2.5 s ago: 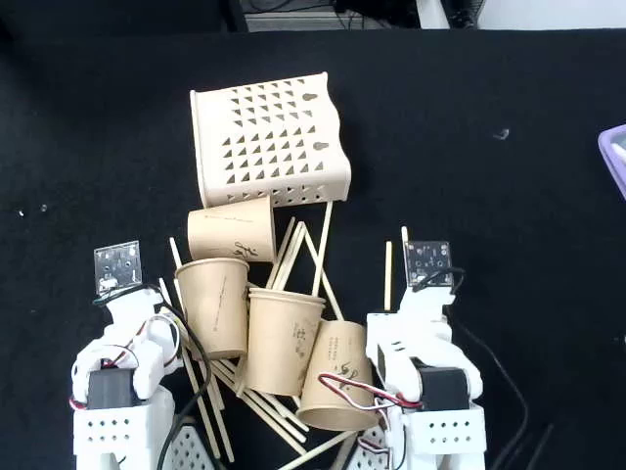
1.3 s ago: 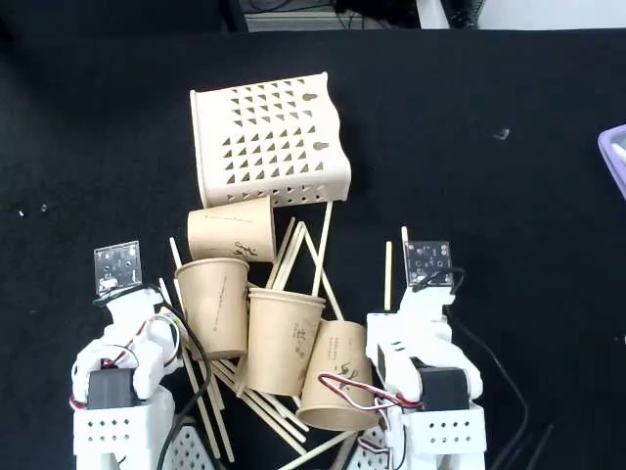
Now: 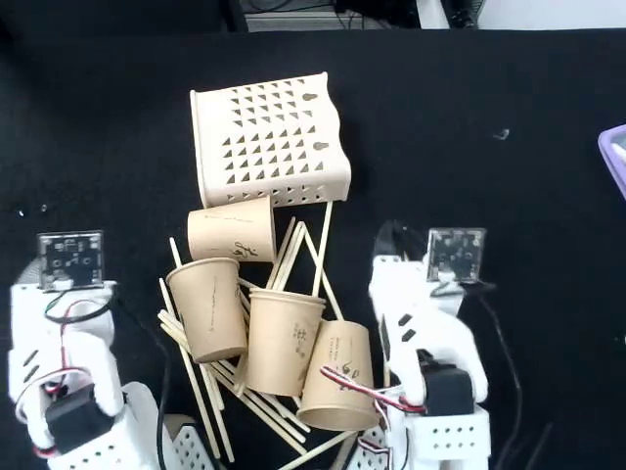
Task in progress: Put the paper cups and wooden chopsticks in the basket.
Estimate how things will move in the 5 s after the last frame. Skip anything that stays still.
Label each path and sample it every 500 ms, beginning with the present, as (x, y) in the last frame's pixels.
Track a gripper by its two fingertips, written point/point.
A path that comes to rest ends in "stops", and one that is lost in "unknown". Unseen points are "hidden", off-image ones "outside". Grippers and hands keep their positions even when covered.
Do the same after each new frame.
beige plastic basket: (268, 141) (268, 141) (268, 141) (268, 141) (266, 140) (241, 131) (176, 123) (177, 124) (179, 126) (192, 129) (243, 140)
brown paper cup: (209, 309) (209, 309) (209, 309) (209, 309) (209, 309) (209, 309) (209, 309) (209, 309) (209, 309) (207, 315) (196, 336)
brown paper cup: (233, 231) (233, 231) (233, 231) (233, 231) (233, 229) (233, 226) (235, 226) (235, 226) (235, 226) (237, 233) (240, 261)
left gripper: (41, 257)/(78, 257) (19, 202)/(73, 190) (54, 160)/(111, 147) (118, 140)/(170, 124) (177, 141)/(202, 132) (172, 139)/(189, 132) (119, 139)/(136, 130) (66, 109)/(97, 96) (124, 126)/(149, 116) (180, 142)/(198, 136) (218, 158)/(227, 159)
right gripper: (389, 222)/(398, 222) (453, 202)/(463, 201) (380, 126)/(396, 120) (369, 147)/(388, 145) (362, 172)/(382, 171) (360, 175)/(379, 173) (360, 176)/(379, 174) (360, 176)/(379, 174) (360, 176)/(379, 174) (360, 177)/(379, 175) (369, 167)/(390, 165)

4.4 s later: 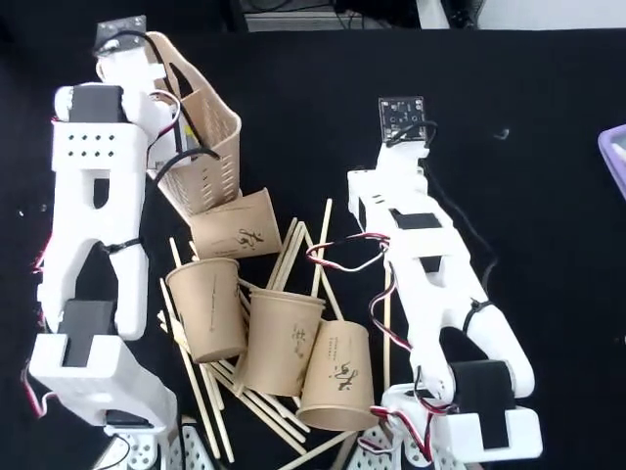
beige plastic basket: (181, 127) (235, 137) (276, 150) (279, 151) (283, 152) (298, 142) (301, 138) (284, 134) (262, 128) (254, 132) (239, 137)
brown paper cup: (209, 309) (196, 336) stops
brown paper cup: (236, 226) (240, 260) (240, 261) (239, 258) (238, 254) (229, 234) (224, 226) (218, 224) (211, 223) (206, 226) (205, 229)
left gripper: (171, 139)/(192, 131) (213, 155)/(223, 155) (237, 172)/(245, 176) (240, 171)/(248, 174) (244, 169)/(252, 173) (240, 148)/(259, 145) (234, 149)/(254, 147) (215, 144)/(231, 142) (193, 135)/(204, 133) (187, 133)/(197, 131) (172, 131)/(182, 127)
right gripper: (360, 176)/(379, 174) (360, 178)/(379, 176) (403, 122)/(430, 122) (381, 133)/(408, 130) (359, 143)/(386, 138) (363, 146)/(388, 144) (364, 141)/(386, 140) (349, 137)/(370, 134) (331, 136)/(351, 128) (321, 137)/(342, 129) (322, 131)/(344, 124)

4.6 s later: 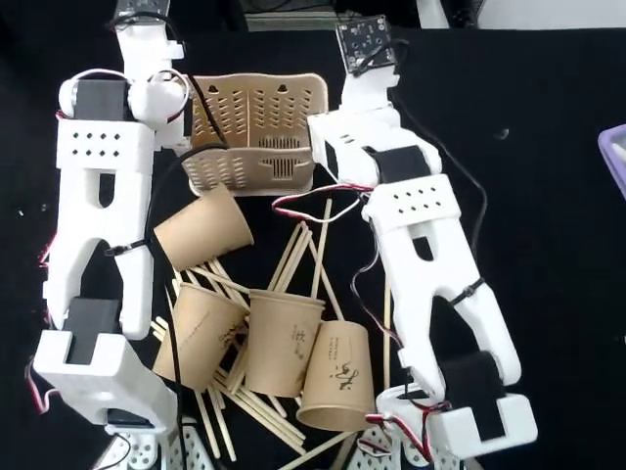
beige plastic basket: (253, 133) (235, 138) (217, 144) (220, 144) (249, 143) (264, 143) stops
left gripper: (187, 133)/(197, 131) (168, 130)/(179, 126) (149, 127)/(161, 121) (154, 122)/(167, 116) (184, 118)/(201, 111) (162, 100)/(198, 89) (96, 115)/(139, 103) (92, 187)/(132, 176) (119, 240)/(154, 226) (124, 253)/(154, 234) (108, 255)/(137, 235)
right gripper: (319, 137)/(340, 129) (323, 130)/(344, 123) (327, 122)/(349, 116) (333, 117)/(355, 111) (365, 116)/(386, 112) (382, 117)/(404, 115) (380, 175)/(402, 168) (364, 302)/(383, 284) (350, 378)/(365, 351) (337, 399)/(345, 369) (320, 418)/(327, 392)

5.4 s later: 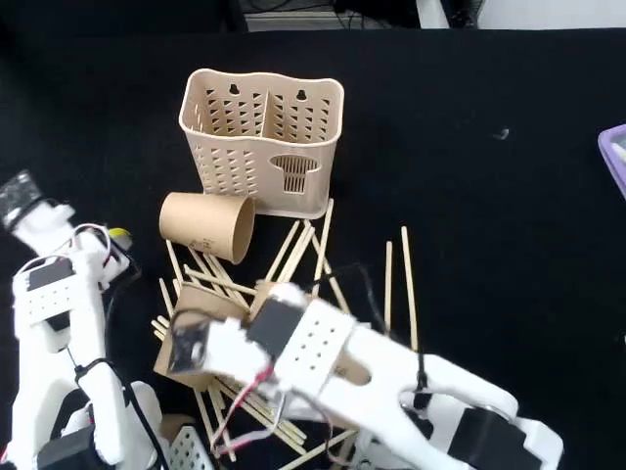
brown paper cup: (341, 378) (371, 358) (384, 349) (390, 346) (390, 346) (392, 346) (403, 343) (421, 338) (456, 356) (511, 392) (535, 405)
brown paper cup: (279, 337) (289, 331) (295, 331) stops
wooden chopstick: (318, 279) (336, 273) (343, 273) stops
left gripper: (102, 255)/(130, 234) (86, 259)/(112, 235) (83, 259)/(109, 235) (83, 259)/(109, 235) (83, 259)/(109, 235) (83, 259)/(109, 235) (83, 259)/(109, 235) (83, 259)/(109, 235) (83, 259)/(109, 235) (78, 261)/(102, 237) (78, 261)/(102, 237)
right gripper: (328, 406)/(338, 384) (348, 378)/(361, 358) (361, 364)/(375, 347) (365, 360)/(378, 344) (363, 361)/(377, 345) (369, 358)/(381, 343) (377, 352)/(388, 338) (398, 330)/(410, 315) (396, 334)/(410, 320) (426, 323)/(440, 308) (550, 357)/(567, 357)

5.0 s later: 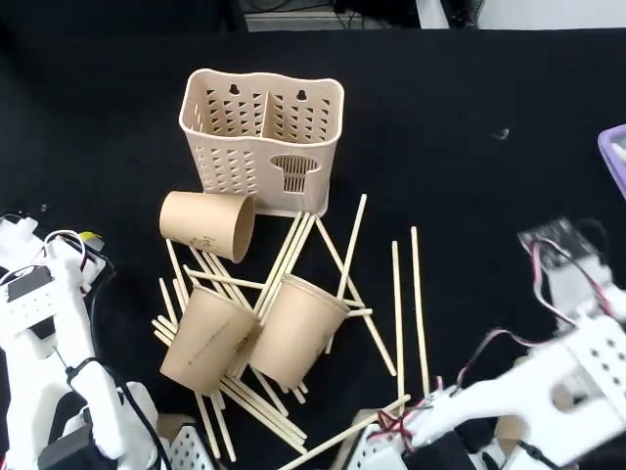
brown paper cup: (535, 405) (539, 417) (543, 424) (533, 399) (491, 351) (472, 317) (454, 284) (454, 279) (465, 270) (435, 220) (375, 151)
right gripper: (550, 357)/(567, 357) (546, 390)/(563, 398) (546, 416)/(561, 429) (548, 413)/(554, 419) (514, 367)/(520, 372) (496, 328)/(504, 331) (479, 289)/(488, 291) (481, 282)/(490, 283) (493, 273)/(501, 274) (464, 225)/(473, 225) (407, 156)/(416, 155)

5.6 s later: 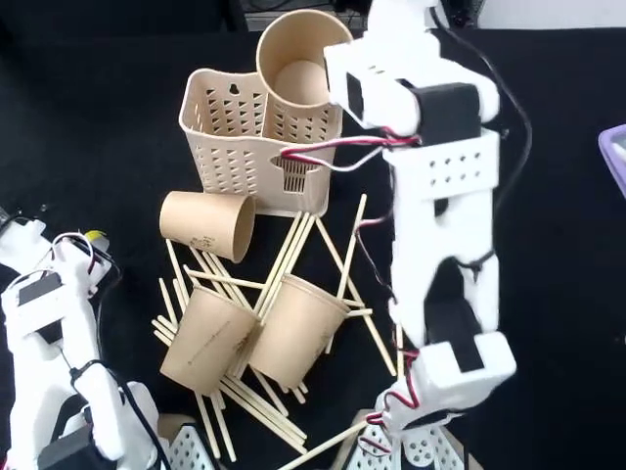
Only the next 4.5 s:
brown paper cup: (304, 67) (294, 89) (297, 117) (298, 123) stops
brown paper cup: (297, 331) (297, 331) (297, 331) (297, 331) (297, 331) (296, 333) (289, 343) (283, 352) (313, 321) (325, 309)
brown paper cup: (208, 339) (208, 339) (208, 339) (208, 339) (208, 339) (206, 339) (193, 343) (181, 346) (184, 341) (186, 339)
right gripper: (338, 73)/(347, 71) (327, 89)/(337, 86) (322, 85)/(345, 77) (340, 58)/(369, 52) (356, 169)/(387, 168) (329, 313)/(349, 297) (319, 321)/(335, 315) (309, 329)/(321, 333) (344, 302)/(354, 308) (356, 292)/(365, 299)

